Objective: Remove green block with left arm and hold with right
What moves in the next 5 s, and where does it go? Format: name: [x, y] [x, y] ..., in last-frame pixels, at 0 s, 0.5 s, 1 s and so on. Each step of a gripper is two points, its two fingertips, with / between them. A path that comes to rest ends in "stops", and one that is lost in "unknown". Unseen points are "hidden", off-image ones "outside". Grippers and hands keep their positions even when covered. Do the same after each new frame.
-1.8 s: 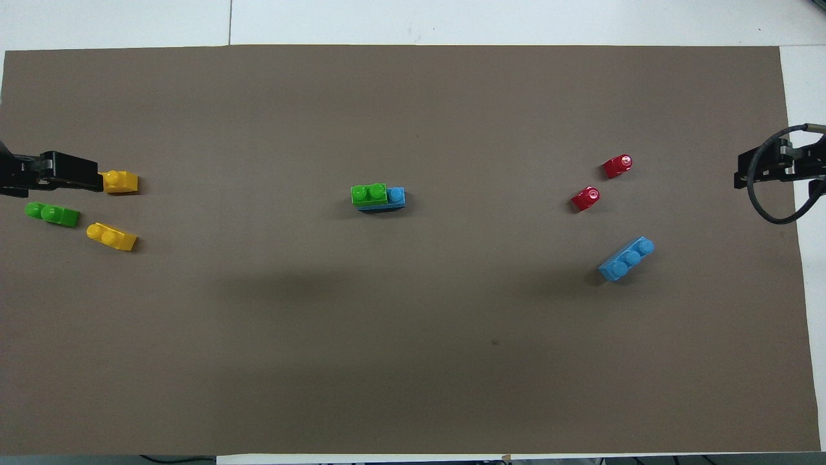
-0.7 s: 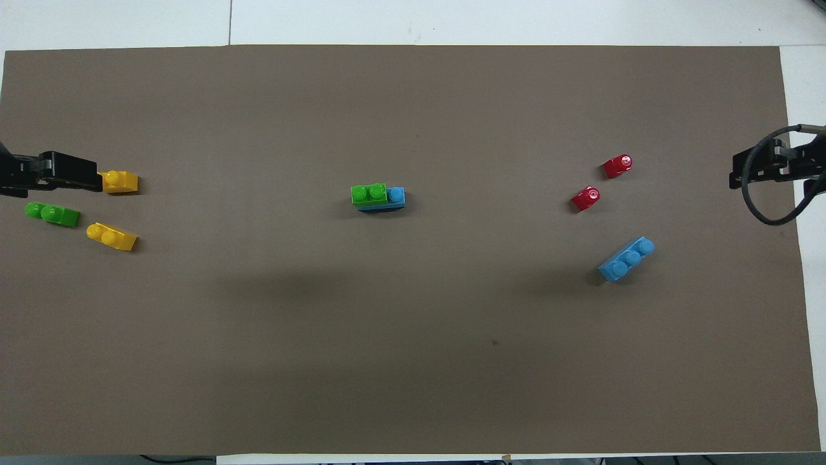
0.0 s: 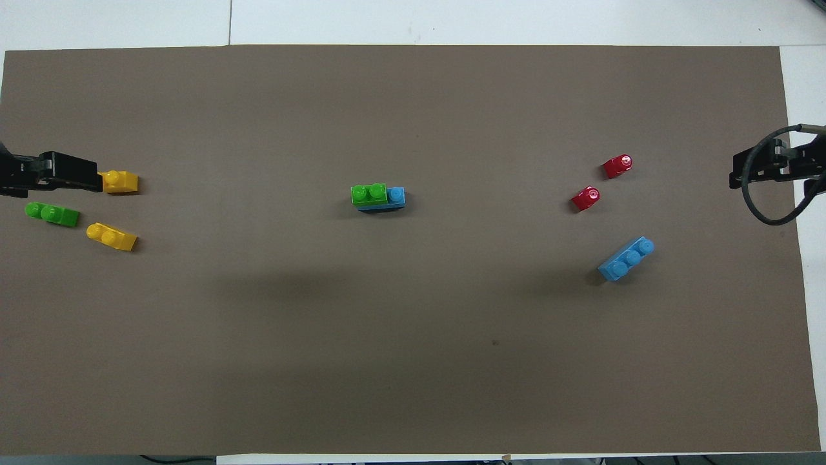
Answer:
robot's left gripper: [93, 182]/[21, 188] [91, 183]/[20, 189] [115, 185]/[49, 208] [186, 190]/[135, 234] [237, 186]/[208, 244] [278, 188]/[265, 246] [311, 184]/[305, 239] [324, 173]/[321, 227] [329, 172]/[328, 225] [326, 169]/[330, 222] [334, 175]/[339, 226]
robot's right gripper: [806, 188]/[736, 180] [807, 188]/[737, 180] outside/[775, 162] [813, 190]/[762, 143] [736, 191]/[717, 121] [669, 181]/[659, 115] [608, 186]/[596, 126] [567, 158]/[564, 100] [507, 158]/[505, 104] [464, 168]/[461, 118] [438, 177]/[434, 129]

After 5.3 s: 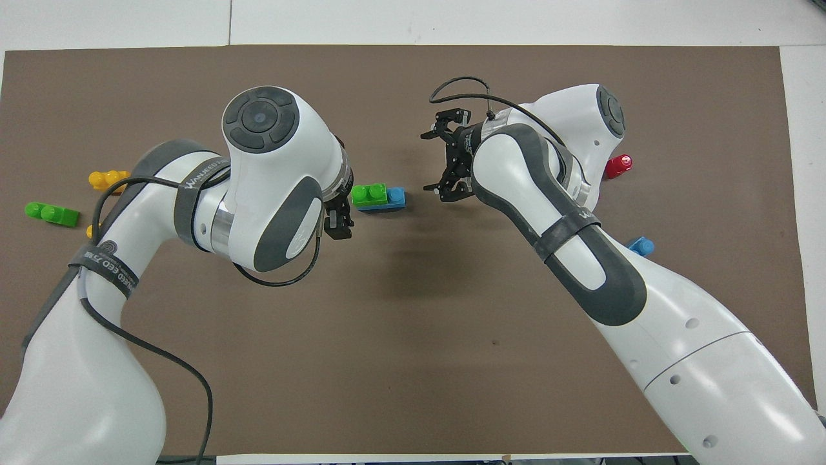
robot's left gripper: [342, 170]/[346, 220] [348, 166]/[351, 216] [346, 161]/[352, 210] [350, 160]/[357, 208] [355, 159]/[362, 207] [355, 157]/[363, 205] [359, 165]/[367, 211] [361, 168]/[370, 214] [364, 177]/[371, 216] [364, 180]/[367, 197] [361, 176]/[363, 194]
robot's right gripper: [427, 186]/[424, 139] [421, 197]/[419, 151] [411, 212]/[407, 168] [401, 214]/[399, 171] [395, 216]/[393, 173] [389, 207]/[388, 190] [390, 205]/[389, 190] stops

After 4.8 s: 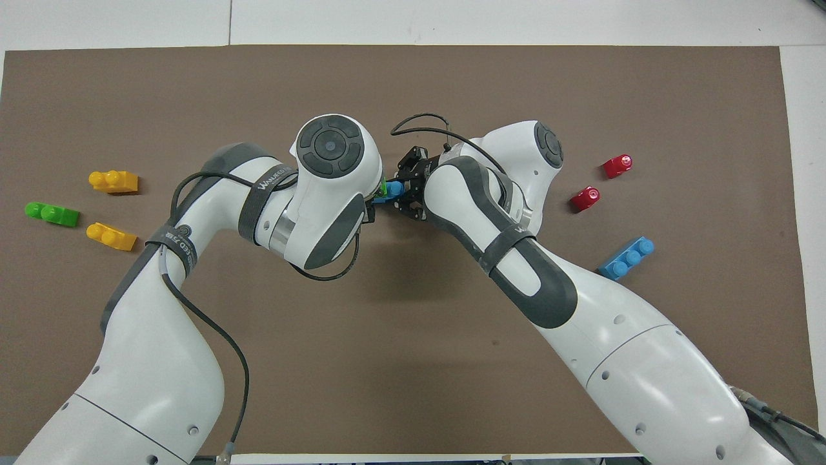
green block: [369, 189] [363, 185] [283, 180] [227, 194] [176, 206] [153, 209] [165, 208] [172, 206] stops
long blue block: [382, 192] [382, 191] [391, 173] [445, 164] [498, 160] [538, 183] [548, 192] [541, 196] [540, 207] [542, 218] [545, 223]
robot's left gripper: [363, 178]/[366, 195] [342, 167]/[344, 186] [276, 168]/[276, 190] [214, 185]/[204, 204] [158, 192]/[142, 207] [152, 192]/[139, 207] [167, 194]/[157, 209] [172, 197]/[163, 212] [174, 191]/[164, 205] [176, 191]/[165, 205] [180, 187]/[162, 210]
robot's right gripper: [389, 200]/[389, 184] [390, 199]/[390, 183] [395, 180]/[395, 163] [479, 163]/[472, 146] [519, 165]/[512, 148] [551, 188]/[544, 171] [558, 195]/[551, 179] [550, 198]/[543, 182] [548, 212]/[541, 196] [550, 220]/[542, 205] [554, 226]/[547, 211]

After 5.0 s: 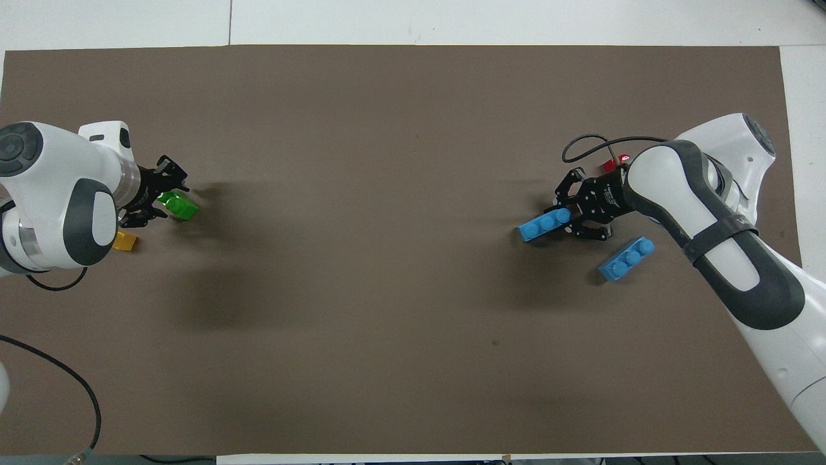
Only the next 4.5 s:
robot's left gripper: [180, 187]/[162, 210] [166, 162]/[134, 199] [113, 140]/[59, 166] [80, 160]/[11, 172] [39, 203]/outside [69, 202]/outside [72, 193]/outside [78, 194]/[5, 202] [79, 195]/[7, 203] [89, 194]/[20, 202]
robot's right gripper: [554, 226]/[547, 211] [566, 236]/[546, 196] [573, 221]/[554, 177] [649, 173]/[620, 126] [811, 136]/[756, 103] outside/[810, 134] [793, 176]/[727, 161] [806, 184]/[738, 176] [798, 200]/[730, 192] [800, 191]/[733, 183]

